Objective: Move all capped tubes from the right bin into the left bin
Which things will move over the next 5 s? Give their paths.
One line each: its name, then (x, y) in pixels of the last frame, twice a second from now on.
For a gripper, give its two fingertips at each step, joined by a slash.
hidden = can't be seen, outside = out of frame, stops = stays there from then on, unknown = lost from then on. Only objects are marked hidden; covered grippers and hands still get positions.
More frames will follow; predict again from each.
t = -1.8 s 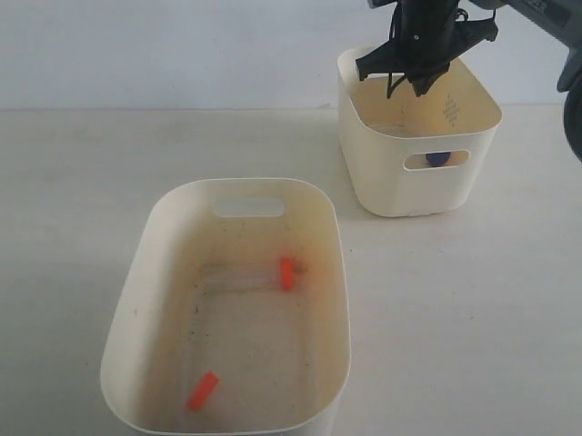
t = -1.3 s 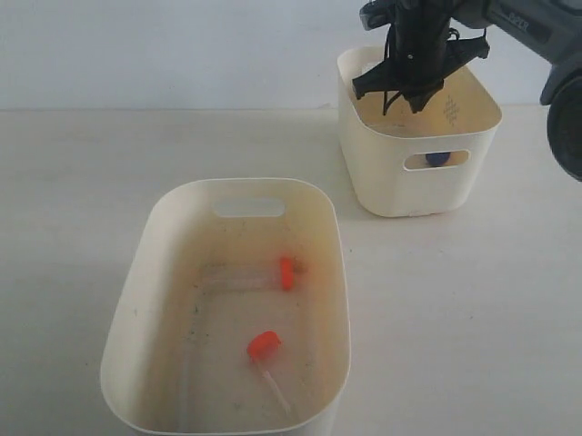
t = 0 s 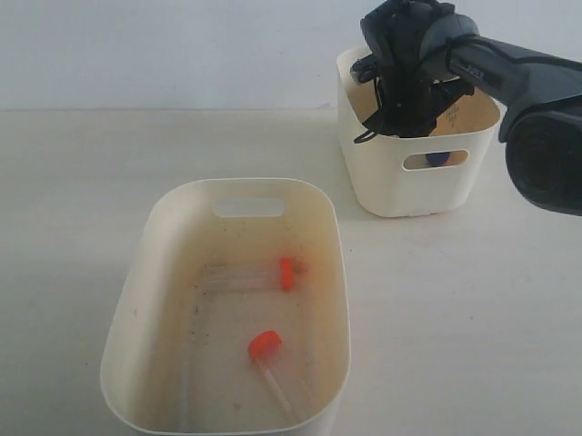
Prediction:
blue-capped clear tube: (430, 149) (430, 149) (430, 149) (430, 149) (430, 149) (429, 149) (426, 149) (426, 149) (415, 151) (416, 144) (401, 5)
robot's right gripper: (415, 144)/(416, 144) (393, 158)/(446, 137) (395, 166)/(446, 145) (401, 164)/(450, 145) (395, 163)/(448, 147) (383, 153)/(436, 139) (382, 155)/(435, 144) (387, 160)/(441, 147) (403, 161)/(428, 155) (404, 149)/(430, 142) (373, 0)/(407, 1)

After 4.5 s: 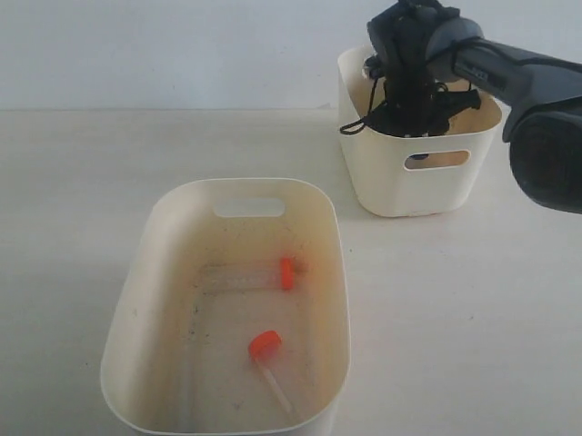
blue-capped clear tube: (416, 144) (401, 5) (275, 64) (253, 242) (203, 372) (192, 396) stops
orange-capped clear tube: (281, 376) (281, 376) (281, 376) (281, 376) (301, 369) (309, 367) stops
robot's right gripper: (404, 149)/(430, 142) (373, 0)/(407, 1) (236, 62)/(277, 66) (201, 275)/(248, 265) (232, 301)/(234, 300) (369, 260)/(370, 259) (425, 292)/(427, 291) (411, 251)/(412, 250) outside outside outside

